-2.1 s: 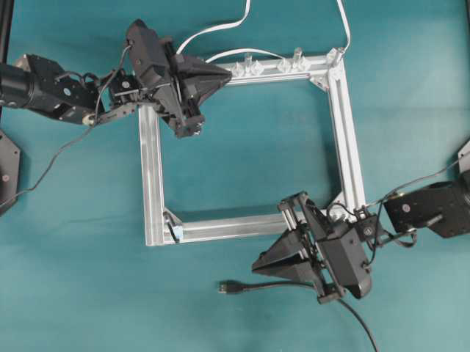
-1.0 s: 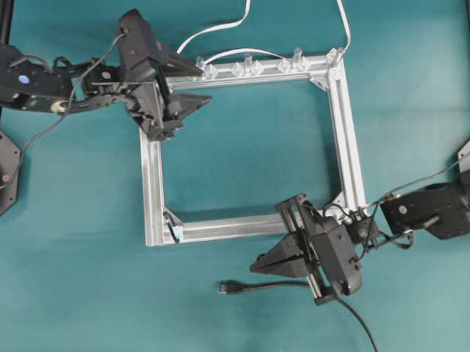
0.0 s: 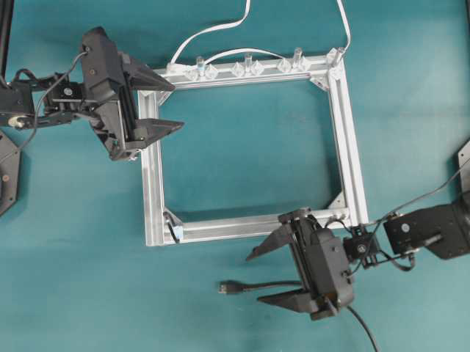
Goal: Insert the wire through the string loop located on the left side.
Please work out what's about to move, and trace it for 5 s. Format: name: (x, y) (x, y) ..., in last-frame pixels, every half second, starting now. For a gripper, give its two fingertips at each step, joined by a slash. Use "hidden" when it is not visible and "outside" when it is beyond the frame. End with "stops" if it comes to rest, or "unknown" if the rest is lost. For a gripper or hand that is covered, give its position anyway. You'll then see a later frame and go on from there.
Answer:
black USB cable: (308, 290) (308, 290) (308, 290) (308, 290) (306, 295) (303, 300) (314, 284) (314, 282) (318, 282) (321, 276) (318, 263)
robot's left gripper: (171, 82)/(183, 129) (169, 83)/(181, 131) (168, 84)/(180, 131) (168, 85)/(179, 132) (167, 85)/(179, 132) (167, 85)/(179, 132) (167, 86)/(179, 132) (167, 86)/(179, 133) (168, 92)/(178, 139) (169, 95)/(179, 142) (168, 96)/(178, 143)
robot's right gripper: (264, 309)/(249, 260) (254, 307)/(248, 258) (253, 313)/(247, 265) (257, 310)/(251, 264) (253, 308)/(250, 279) (250, 306)/(248, 299) (255, 283)/(254, 276) (256, 282)/(255, 275) (260, 286)/(259, 279) (260, 278)/(259, 270) (254, 260)/(254, 252)

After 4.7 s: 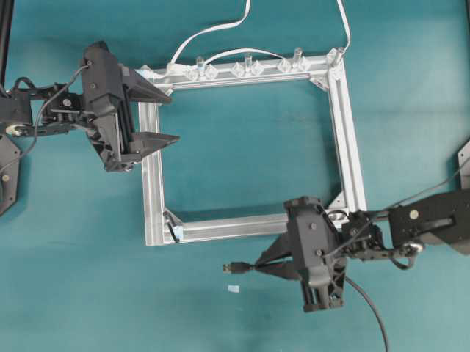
black USB cable: (321, 272) (316, 257) (315, 246) (313, 235) (313, 235) (313, 235) (313, 235) (313, 235) (313, 235) (305, 237) (285, 240)
robot's left gripper: (169, 95)/(178, 142) (169, 97)/(178, 144) (167, 104)/(175, 151) (166, 107)/(174, 155) (167, 109)/(174, 157) (167, 112)/(173, 160) (151, 116)/(157, 165) (118, 138)/(117, 188) (105, 145)/(102, 195) (105, 146)/(102, 196) (105, 149)/(101, 199)
robot's right gripper: (259, 273)/(258, 266) (250, 253)/(249, 245) (247, 239)/(247, 232) (243, 225)/(242, 217) (243, 225)/(243, 218) (243, 225)/(243, 218) (243, 225)/(243, 218) (243, 225)/(243, 218) (243, 225)/(243, 218) (234, 227)/(234, 220) (209, 232)/(209, 225)

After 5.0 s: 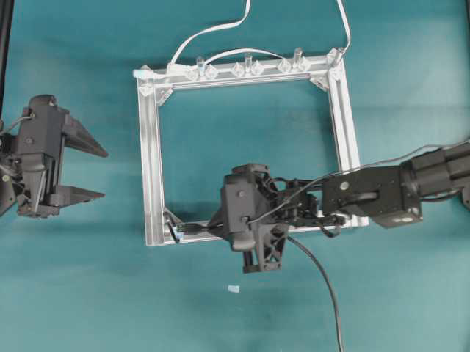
black USB cable: (284, 240) (273, 240) (262, 240) (257, 241) (257, 241) (257, 241) (257, 241) (257, 241) (258, 241) (258, 242) (259, 247)
robot's left gripper: (105, 149)/(101, 199) (105, 153)/(101, 203) (104, 170)/(98, 220) (121, 179)/(113, 229) (146, 213)/(135, 263) (148, 214)/(141, 264) (163, 213)/(159, 261) (164, 227)/(163, 246) stops
robot's right gripper: (208, 233)/(208, 226) (190, 237)/(189, 230) (178, 238)/(177, 231) (176, 236)/(176, 229) (176, 236)/(176, 229) (176, 236)/(176, 228) (176, 236)/(176, 228) (176, 235)/(176, 228) (176, 237)/(176, 230) (183, 244)/(182, 226) (185, 260)/(183, 212)

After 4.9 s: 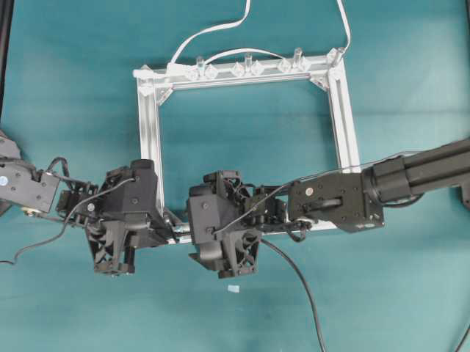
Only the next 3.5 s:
black USB cable: (258, 242) (262, 265) (265, 288) (264, 293) (264, 297) stops
robot's left gripper: (166, 229)/(165, 243) (143, 223)/(141, 238) (105, 223)/(104, 238) (98, 226)/(97, 241) (94, 220)/(92, 244) (93, 209)/(87, 253) (97, 199)/(88, 245) (82, 185)/(75, 219)
robot's right gripper: (185, 260)/(183, 212) (185, 261)/(183, 213) (185, 261)/(183, 213) (185, 261)/(183, 213) (185, 261)/(183, 213) (185, 261)/(183, 213) (184, 252)/(180, 202) (178, 224)/(177, 171)

